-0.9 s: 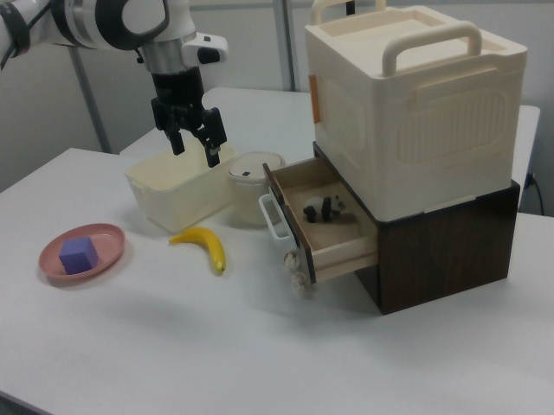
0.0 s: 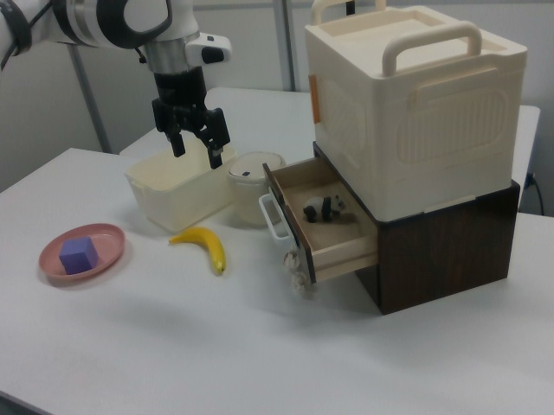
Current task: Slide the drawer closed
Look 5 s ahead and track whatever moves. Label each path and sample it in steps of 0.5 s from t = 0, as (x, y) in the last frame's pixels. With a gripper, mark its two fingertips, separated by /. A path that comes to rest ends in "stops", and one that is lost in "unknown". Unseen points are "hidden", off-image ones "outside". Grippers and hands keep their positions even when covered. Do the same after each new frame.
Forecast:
wooden drawer with white handle: (324, 220) (324, 220) (324, 220) (324, 220) (324, 220) (324, 220) (342, 215) (362, 211) (383, 206) stops
gripper: (216, 166)/(182, 156) (215, 166)/(181, 156) (205, 174)/(185, 167) (199, 181)/(193, 177) (232, 208)/(229, 203) (256, 230)/(253, 224) (290, 223)/(286, 217) (316, 222)/(312, 216) (329, 215)/(324, 208) (292, 224)/(282, 217) (231, 180)/(198, 168)

